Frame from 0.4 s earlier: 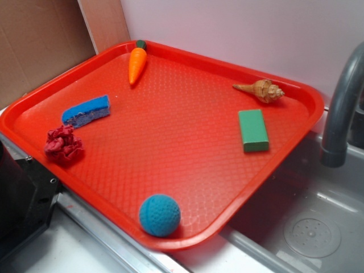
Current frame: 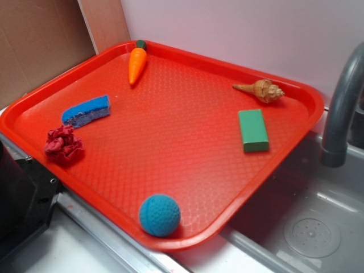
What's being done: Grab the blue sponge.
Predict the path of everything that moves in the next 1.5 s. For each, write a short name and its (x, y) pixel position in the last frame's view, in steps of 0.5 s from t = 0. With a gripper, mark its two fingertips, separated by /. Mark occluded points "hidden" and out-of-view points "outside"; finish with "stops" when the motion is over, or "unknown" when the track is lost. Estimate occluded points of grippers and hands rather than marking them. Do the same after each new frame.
robot's right gripper: outside (33, 42)/(62, 49) (71, 92)/(92, 108) (85, 111)/(98, 124)

